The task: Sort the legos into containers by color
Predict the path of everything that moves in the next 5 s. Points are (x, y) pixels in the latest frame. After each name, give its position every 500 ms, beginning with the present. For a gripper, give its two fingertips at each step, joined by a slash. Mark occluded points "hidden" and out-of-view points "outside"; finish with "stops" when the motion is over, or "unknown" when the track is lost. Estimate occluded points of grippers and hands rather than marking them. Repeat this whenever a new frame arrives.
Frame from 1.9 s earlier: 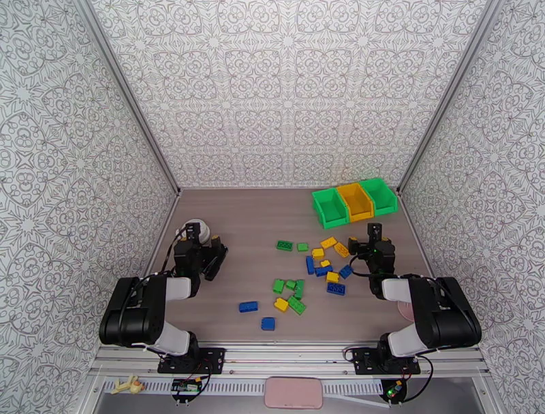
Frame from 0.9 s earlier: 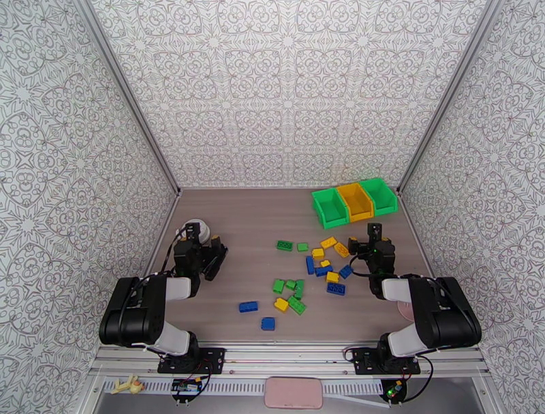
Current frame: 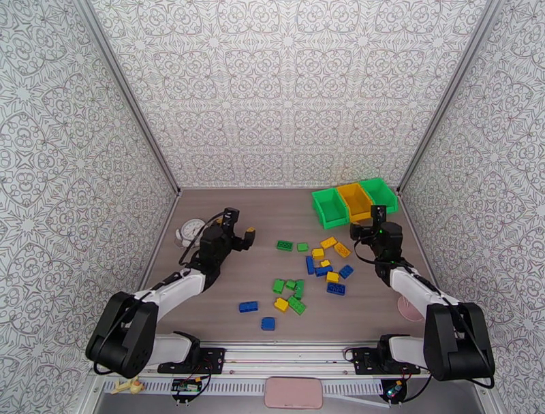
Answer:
green plastic bin: (330, 208) (330, 208) (330, 208) (330, 208) (321, 208) (299, 209) (282, 210) (274, 210) stops
yellow plastic bin: (355, 202) (355, 202) (355, 202) (356, 202) (347, 204) (326, 207) (309, 209) (301, 209) stops
green plastic bin: (379, 197) (379, 197) (379, 197) (380, 197) (373, 200) (352, 204) (336, 207) (329, 208) stops
left gripper: (220, 221)/(252, 229) (263, 220)/(293, 231) (278, 220)/(306, 234) (279, 221)/(307, 235) (270, 223)/(298, 237) (262, 229)/(287, 243) (258, 236)/(279, 251) (256, 242)/(275, 258) (273, 243)/(289, 261) (282, 243)/(297, 264) (285, 242)/(299, 263)
right gripper: (354, 224)/(387, 225) (346, 210)/(378, 210) (343, 206)/(369, 206) (344, 207)/(357, 207) (333, 209)/(341, 208) (309, 213)/(316, 212) (292, 216)/(303, 215) (284, 218)/(302, 218) (311, 228)/(334, 224) (324, 244)/(345, 236) (328, 250)/(347, 242)

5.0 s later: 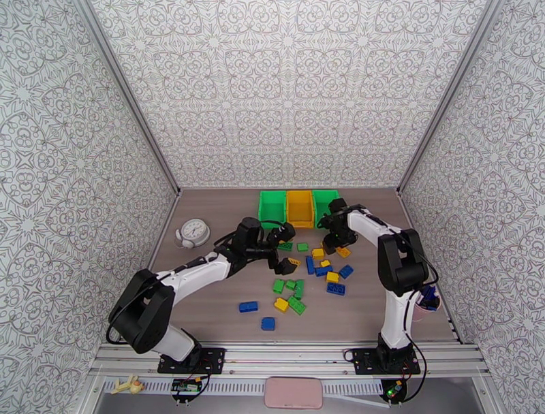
long yellow lego brick: (341, 250) (341, 251) (341, 249) hidden hidden hidden hidden hidden (322, 206) stops
left gripper: (285, 242)/(299, 263) (289, 243)/(301, 265) (292, 241)/(306, 263) (291, 239)/(308, 261) (287, 235)/(306, 254) (280, 229)/(303, 244) (275, 226)/(300, 238) (275, 233)/(298, 242) (276, 241)/(297, 245) (276, 244)/(295, 247) (278, 245)/(291, 248)
right gripper: (328, 250)/(347, 242) (336, 253)/(345, 247) (336, 250)/(345, 244) (330, 220)/(339, 218) (326, 207)/(339, 206) (323, 205)/(343, 205) (321, 205)/(347, 205) (324, 214)/(352, 214) (328, 222)/(357, 222) stops

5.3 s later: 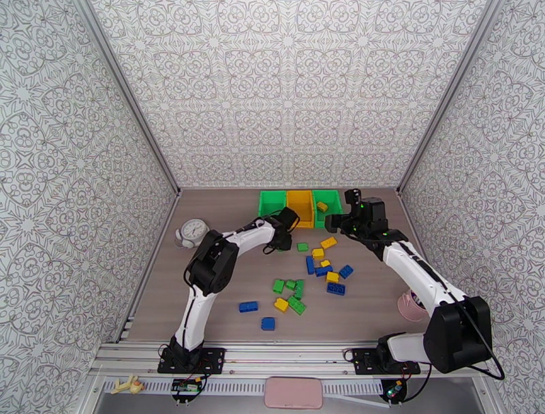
long green lego brick: (283, 246) hidden hidden hidden hidden hidden hidden (298, 213) hidden hidden hidden
left gripper: (279, 245)/(288, 247) (281, 239)/(289, 240) (281, 230)/(289, 232) (276, 216)/(284, 217) (274, 203)/(282, 204) (279, 202)/(288, 203) (284, 201)/(295, 202) (289, 199)/(305, 200) (283, 199)/(309, 205) (289, 225)/(313, 239) (293, 235)/(313, 253)
right gripper: (329, 223)/(358, 224) (325, 227)/(354, 226) (320, 230)/(349, 228) (310, 230)/(338, 224) (302, 229)/(330, 221) (308, 225)/(336, 221) (313, 222)/(340, 222) (317, 219)/(344, 223) (326, 227)/(354, 232) (336, 249)/(360, 254) (339, 259)/(358, 263)

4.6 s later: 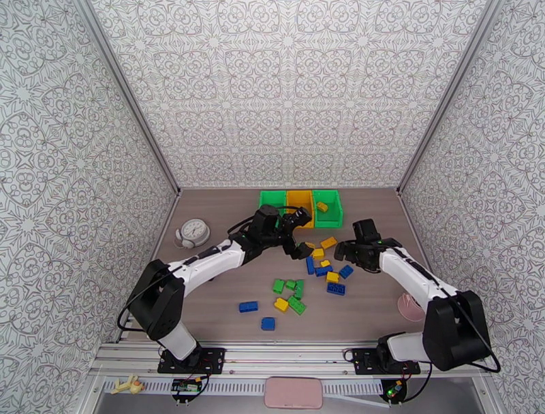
blue lego brick: (346, 272) (347, 272) (348, 272) hidden hidden hidden hidden hidden (269, 208) stops
left gripper: (290, 231)/(313, 247) (294, 235)/(313, 254) (298, 240)/(313, 261) (291, 241)/(307, 262) (276, 241)/(296, 259) (260, 241)/(284, 257) (256, 239)/(280, 255) (256, 240)/(279, 256) (258, 245)/(282, 260) (264, 264)/(286, 278) (270, 281)/(290, 289)
right gripper: (337, 253)/(360, 259) (340, 260)/(358, 265) (342, 267)/(355, 270) (336, 255)/(346, 257) (318, 231)/(328, 230) (286, 207)/(295, 205) (274, 198)/(283, 196) (271, 201)/(282, 199) (269, 205)/(287, 201) (283, 218)/(308, 211) (299, 235)/(325, 227)

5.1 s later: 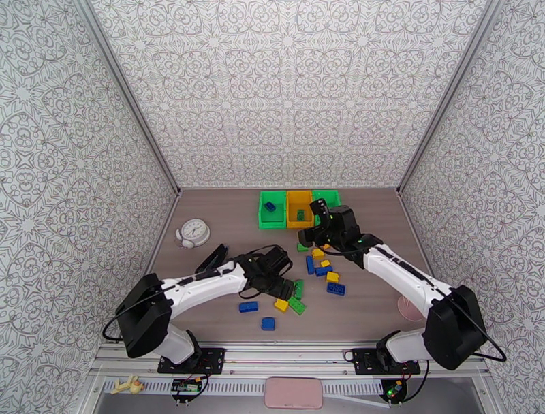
light green lego brick: hidden (278, 287) hidden hidden hidden hidden (297, 211) (298, 207) stops
left gripper: (272, 284)/(290, 290) (274, 285)/(285, 288) (280, 270)/(289, 272) (286, 251)/(295, 253) (290, 232)/(300, 234) (291, 214)/(306, 216) (290, 202)/(310, 206) (283, 217)/(306, 226) (280, 232)/(304, 244) (282, 247)/(304, 260) (284, 257)/(305, 270)
right gripper: (301, 239)/(329, 230) (305, 240)/(332, 232) (310, 241)/(337, 234) (315, 242)/(343, 235) (319, 241)/(348, 236) (321, 240)/(350, 235) (324, 240)/(353, 236) (325, 245)/(353, 242) (323, 244)/(350, 241) (318, 240)/(344, 237) (317, 239)/(341, 236)

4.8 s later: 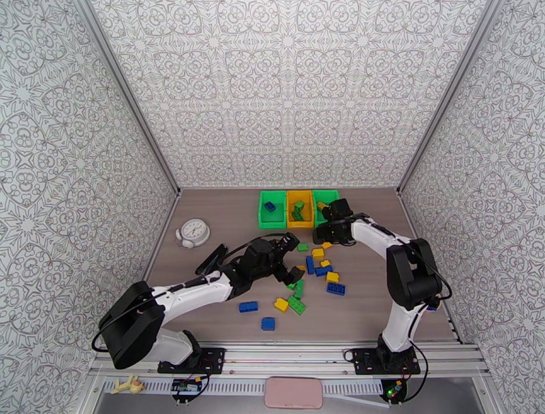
long yellow lego brick: (329, 243) (330, 245) (332, 247) (333, 250) (334, 250) (337, 250) hidden hidden (326, 216) hidden hidden
left gripper: (283, 256)/(304, 269) (285, 258)/(305, 272) (287, 259)/(307, 274) (290, 260)/(308, 277) (290, 260)/(308, 277) (290, 260)/(309, 278) (290, 260)/(309, 277) (290, 258)/(310, 274) (291, 255)/(311, 271) (286, 246)/(305, 263) (276, 255)/(293, 273)
right gripper: (316, 238)/(341, 234) (319, 241)/(342, 238) (322, 244)/(343, 242) (324, 248)/(344, 246) (327, 250)/(344, 248) (331, 250)/(343, 249) (331, 244)/(342, 243) (327, 214)/(337, 213) (319, 206)/(338, 205) (317, 221)/(339, 221) (307, 241)/(329, 240)

